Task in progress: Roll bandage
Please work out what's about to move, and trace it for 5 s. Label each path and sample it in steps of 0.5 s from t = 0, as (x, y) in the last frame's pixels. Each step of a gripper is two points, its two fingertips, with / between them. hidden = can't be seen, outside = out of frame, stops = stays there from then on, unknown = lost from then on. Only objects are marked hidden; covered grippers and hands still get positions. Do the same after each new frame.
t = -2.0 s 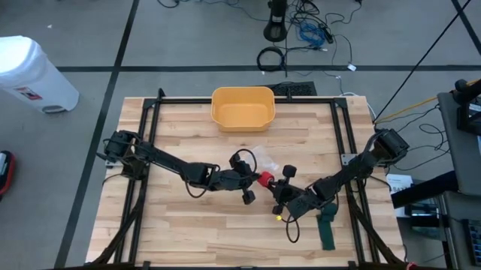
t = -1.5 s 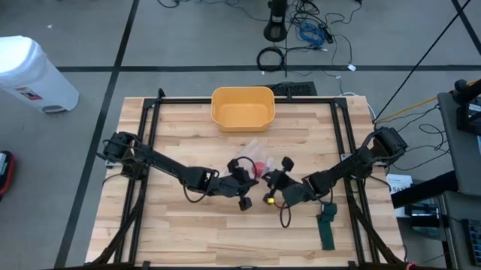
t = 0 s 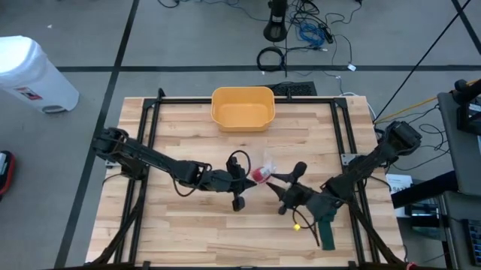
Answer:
red bandage roll: (260, 175) (251, 184) (251, 184) (245, 174) (240, 174) (238, 177) stops
clear plastic bag: (262, 167) (260, 183) (260, 184) (251, 171) (245, 165) (242, 165) (243, 169) stops
dark green bandage: (326, 224) (326, 224) (326, 224) (326, 224) (326, 224) (326, 224) (326, 224) (326, 224) (326, 224) (323, 217) (319, 209)
robot's left gripper: (256, 183)/(256, 183) (251, 187)/(251, 187) (251, 187)/(251, 187) (241, 158)/(242, 163) (232, 155)/(235, 163) (230, 163)/(233, 172) (231, 165)/(234, 173) (243, 178)/(244, 186) (245, 180)/(247, 188) stops
robot's right gripper: (267, 182)/(270, 175) (277, 186)/(277, 179) (277, 187)/(277, 179) (268, 164)/(268, 164) (264, 146)/(264, 146) (261, 161)/(261, 160) (271, 170)/(274, 158) (309, 197)/(311, 188) (336, 212)/(338, 200) (340, 213)/(343, 206) (330, 204)/(332, 201)

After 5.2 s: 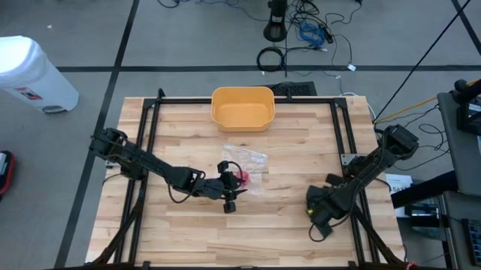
dark green bandage: (317, 205) (297, 199) (294, 200) (295, 201) (296, 202) (292, 200) (290, 199) (290, 200) (291, 200) (293, 201) (295, 202)
robot's left gripper: (245, 181)/(247, 189) (250, 181)/(251, 189) (256, 180)/(256, 189) (261, 179)/(261, 187) (262, 182)/(260, 190) (264, 183)/(262, 190) (275, 183)/(273, 190) (278, 185)/(276, 193) (279, 185)/(279, 193) (283, 187)/(282, 194) (285, 189)/(285, 193)
robot's right gripper: (321, 198)/(323, 195) (299, 193)/(300, 189) (301, 181)/(303, 178) (303, 183)/(304, 180) (302, 191)/(304, 188) (293, 186)/(295, 183) (287, 180)/(289, 177) (293, 177)/(295, 174) (293, 177)/(295, 174) (294, 181)/(296, 178) (295, 183)/(297, 180)

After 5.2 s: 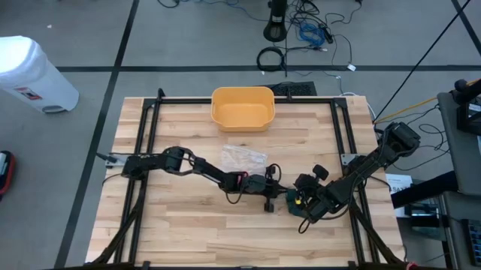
dark green bandage: (296, 202) (286, 194) (277, 185) (261, 181) (244, 183) (238, 182) (240, 180) (241, 183) (241, 182) (241, 177) (240, 175)
robot's left gripper: (288, 191)/(288, 191) (288, 187)/(288, 187) (277, 174)/(277, 174) (256, 167)/(256, 167) (238, 171)/(238, 171) (231, 171)/(231, 171) (234, 168)/(234, 168) (232, 163)/(232, 163) (234, 166)/(234, 166) (235, 175)/(235, 175) (234, 176)/(234, 176)
robot's right gripper: (295, 183)/(297, 181) (295, 180)/(297, 177) (299, 180)/(301, 176) (295, 183)/(297, 180) (274, 192)/(275, 187) (256, 187)/(256, 180) (243, 192)/(242, 180) (240, 195)/(240, 195) (237, 192)/(237, 192) (237, 169)/(237, 169) (238, 167)/(239, 163)

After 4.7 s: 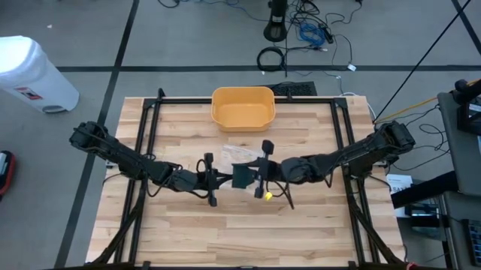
dark green bandage: (241, 176) (240, 174) (239, 183) (240, 185) (242, 181) (244, 178) (247, 177) (247, 175) (242, 182) (238, 208) (251, 210)
robot's left gripper: (234, 176)/(234, 176) (234, 179)/(234, 179) (234, 181)/(234, 181) (237, 182)/(237, 182) (238, 178)/(238, 178) (239, 172)/(239, 172) (241, 171)/(241, 171) (242, 169)/(242, 169) (241, 164)/(241, 164) (237, 169)/(237, 169) (231, 193)/(231, 193)
robot's right gripper: (238, 165)/(238, 165) (238, 164)/(240, 156) (248, 161)/(251, 150) (256, 171)/(257, 158) (255, 183)/(256, 170) (246, 183)/(248, 173) (245, 178)/(245, 178) (249, 183)/(249, 183) (245, 192)/(245, 192) (248, 191)/(248, 191) (253, 197)/(253, 197)

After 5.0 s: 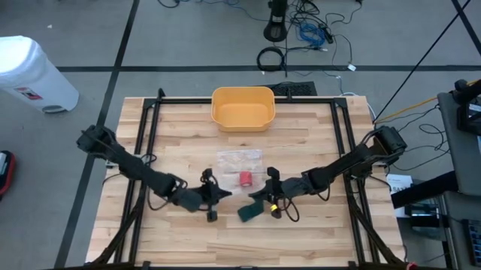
dark green bandage: (251, 210) (255, 207) (255, 208) (251, 210) (246, 213) (244, 213) (242, 210) (244, 208) (244, 205) (243, 203) (242, 199)
robot's left gripper: (231, 193)/(231, 193) (235, 208)/(235, 208) (238, 221)/(238, 221) (240, 208)/(240, 208) (229, 206)/(229, 206) (230, 206)/(232, 215) (231, 198)/(236, 210) (234, 197)/(236, 202) (237, 199)/(237, 200) (238, 198)/(238, 198) (238, 187)/(238, 187)
robot's right gripper: (253, 197)/(253, 197) (268, 205)/(268, 197) (257, 210)/(257, 210) (247, 217)/(247, 217) (245, 219)/(245, 219) (245, 216)/(246, 215) (244, 217)/(244, 216) (243, 218)/(243, 218) (244, 222)/(244, 222) (253, 219)/(254, 215) (262, 212)/(263, 208)

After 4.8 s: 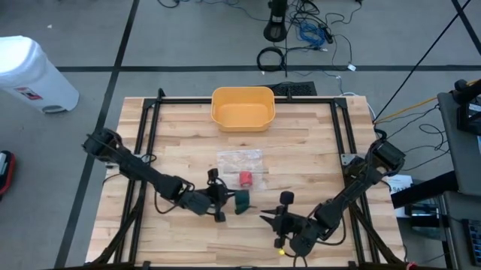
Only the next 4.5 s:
dark green bandage: (242, 201) (243, 196) (243, 196) (245, 199) (245, 194) (245, 188) (245, 188) (244, 200) stops
robot's left gripper: (238, 192)/(238, 192) (238, 185)/(238, 185) (239, 184)/(239, 184) (240, 177)/(240, 177) (240, 180)/(240, 181) (239, 186)/(239, 186) (240, 194)/(240, 194) (240, 196)/(240, 196) stops
robot's right gripper: (260, 215)/(261, 211) (260, 210)/(261, 202) (253, 200)/(253, 198) (255, 221)/(255, 221) (256, 193)/(256, 193) (255, 167)/(255, 167) (255, 162)/(255, 162) (256, 168)/(256, 159) (256, 181)/(257, 173) (258, 193)/(259, 185)

